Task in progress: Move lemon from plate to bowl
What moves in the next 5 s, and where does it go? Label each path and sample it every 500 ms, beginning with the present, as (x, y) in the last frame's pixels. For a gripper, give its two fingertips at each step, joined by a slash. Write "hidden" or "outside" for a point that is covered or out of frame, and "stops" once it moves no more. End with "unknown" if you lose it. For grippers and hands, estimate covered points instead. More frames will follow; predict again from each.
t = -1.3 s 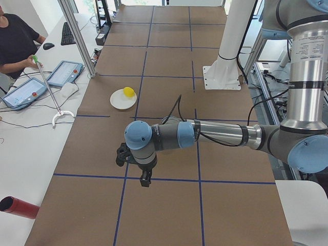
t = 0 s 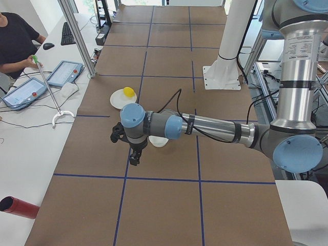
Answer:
yellow lemon: (129, 92) (129, 92) (129, 92) (129, 92) (129, 92) (129, 92) (129, 92) (129, 92) (131, 93) (133, 94) (141, 106)
robot's left gripper: (137, 162)/(145, 145) (128, 119)/(137, 108) (124, 100)/(133, 92) (123, 94)/(131, 87) (122, 94)/(130, 87) (124, 95)/(131, 87) (124, 97)/(131, 89) (126, 96)/(131, 91) (121, 91)/(126, 85) (127, 96)/(132, 90) (145, 122)/(149, 114)

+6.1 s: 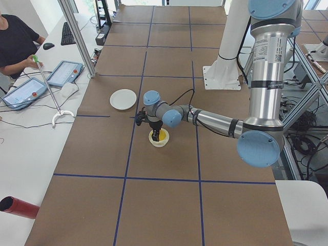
robot's left gripper: (157, 141)/(159, 133) (156, 141)/(159, 132) (155, 140)/(159, 128) (146, 145)/(151, 131) (141, 169)/(147, 152) (145, 183)/(150, 164) (149, 182)/(153, 163) (145, 181)/(150, 162) (145, 182)/(149, 162) (144, 186)/(149, 166) (143, 187)/(148, 167)

